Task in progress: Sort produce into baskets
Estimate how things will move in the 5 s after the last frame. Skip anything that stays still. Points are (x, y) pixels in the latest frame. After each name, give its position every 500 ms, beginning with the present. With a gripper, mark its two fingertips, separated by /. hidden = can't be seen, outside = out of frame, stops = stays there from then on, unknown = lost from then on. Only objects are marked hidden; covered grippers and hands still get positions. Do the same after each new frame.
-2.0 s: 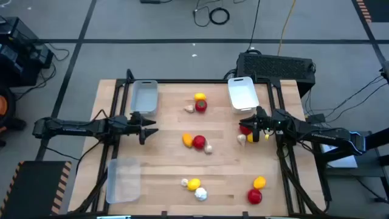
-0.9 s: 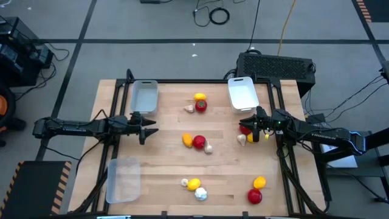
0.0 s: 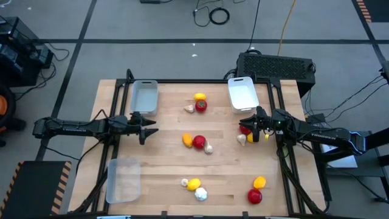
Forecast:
robot's left gripper: (156, 123)/(158, 130) (156, 123)/(158, 130) (157, 123)/(158, 130) (156, 114)/(158, 121) (159, 111)/(161, 119) (179, 120)/(179, 130) (193, 138)/(190, 149) (191, 133)/(189, 143) (190, 132)/(189, 141) (193, 130)/(192, 140) (190, 130)/(188, 141)
robot's right gripper: (239, 123)/(239, 121) (239, 123)/(239, 121) (239, 123)/(239, 121) (239, 122)/(239, 120) (239, 116)/(240, 114) (233, 121)/(233, 119) (216, 145)/(216, 142) (211, 158)/(211, 155) (208, 151)/(208, 142) (208, 152)/(207, 139) (207, 150)/(207, 137)

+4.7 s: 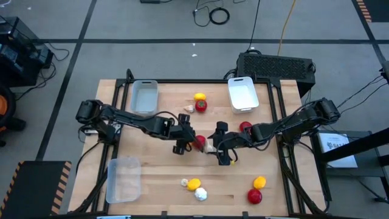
orange mango: (187, 140) hidden hidden hidden hidden (164, 107) (150, 92) (145, 93) (145, 93) hidden (145, 94)
robot's left gripper: (192, 128)/(190, 138) (190, 131)/(188, 144) (191, 135)/(187, 147) (191, 137)/(186, 148) (183, 134)/(180, 141) (162, 103)/(163, 111) (147, 89)/(152, 96) (141, 89)/(147, 96) (141, 90)/(147, 98) (164, 112)/(166, 120) (182, 130)/(181, 141)

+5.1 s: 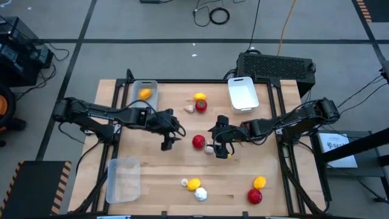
yellow lemon: (194, 184) (194, 184) (194, 184) (194, 184) (194, 184) (194, 184) (194, 184) (195, 183) (195, 182) (194, 180) (182, 161)
robot's left gripper: (182, 126)/(182, 137) (190, 154)/(187, 166) (195, 172)/(191, 184) (194, 168)/(191, 181) (195, 175)/(191, 188) (194, 182)/(192, 195) (196, 178)/(195, 190) (197, 176)/(196, 189) (197, 175)/(196, 187) (198, 177)/(196, 186) (184, 156)/(182, 165)
robot's right gripper: (207, 144)/(208, 132) (207, 144)/(208, 132) (207, 144)/(208, 132) (207, 147)/(209, 136) (211, 168)/(214, 157) (207, 180)/(210, 169) (203, 185)/(205, 173) (203, 185)/(205, 173) (203, 185)/(205, 173) (203, 185)/(205, 173) (204, 188)/(207, 176)

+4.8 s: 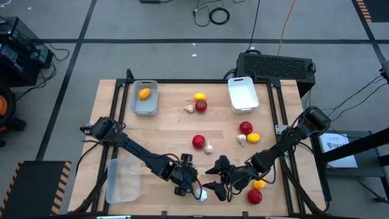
yellow lemon: (193, 178) (166, 135) (143, 102) hidden hidden hidden hidden (144, 105) stops
robot's left gripper: (194, 169)/(193, 178) (165, 128)/(165, 137) (138, 96)/(144, 103) (141, 97)/(146, 102) (141, 99)/(146, 104) (140, 99)/(148, 106) (143, 97)/(150, 105) (166, 106)/(170, 115) (179, 131)/(180, 143) (176, 129)/(179, 141) (176, 129)/(179, 141)
robot's right gripper: (203, 186)/(206, 174) (205, 190)/(208, 178) (205, 189)/(208, 177) (204, 188)/(207, 176) (204, 187)/(207, 175) (204, 186)/(207, 175) (204, 186)/(207, 174) (205, 187)/(208, 175) (216, 194)/(221, 186) (239, 177)/(250, 174) (258, 170)/(272, 171)

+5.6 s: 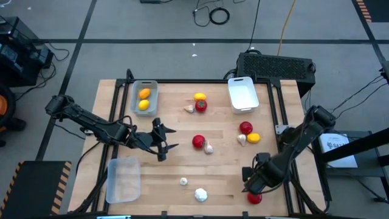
golden yellow lemon: hidden hidden hidden hidden hidden (227, 148) (196, 115) (172, 97) (160, 96) (149, 96) (149, 100)
robot's left gripper: (177, 132)/(179, 144) (178, 134)/(180, 146) (178, 134)/(180, 146) (178, 134)/(180, 146) (177, 132)/(179, 144) (169, 119)/(175, 130) (157, 97)/(166, 105) (138, 82)/(149, 87) (124, 77)/(136, 80) stops
robot's right gripper: (257, 177)/(271, 178) (255, 181)/(268, 181) (254, 183)/(267, 183) (251, 184)/(262, 183) (248, 180)/(256, 179) (222, 152)/(229, 149) (187, 113)/(192, 106) (165, 100)/(168, 95) (149, 98)/(152, 93) (145, 101)/(149, 96) (145, 104)/(150, 96)

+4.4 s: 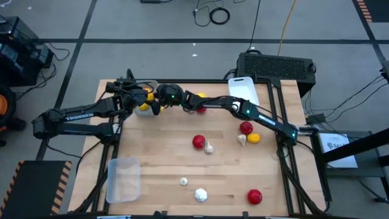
golden yellow lemon: (150, 96) (149, 100) (148, 104) (148, 108) stops
robot's left gripper: (122, 77)/(135, 79) (123, 76)/(135, 79) (124, 77)/(136, 80) (129, 78)/(140, 83) (143, 86)/(152, 93) (151, 101)/(158, 110) (155, 108)/(160, 118) (158, 108)/(163, 119) stops
robot's right gripper: (145, 100)/(149, 95) (145, 103)/(150, 96) (146, 101)/(151, 94) (165, 107)/(172, 99) (194, 115)/(201, 104) (210, 132)/(218, 120) (245, 137)/(256, 128) (254, 143)/(258, 131) (253, 143)/(258, 132) (253, 147)/(258, 136) (257, 146)/(260, 140)

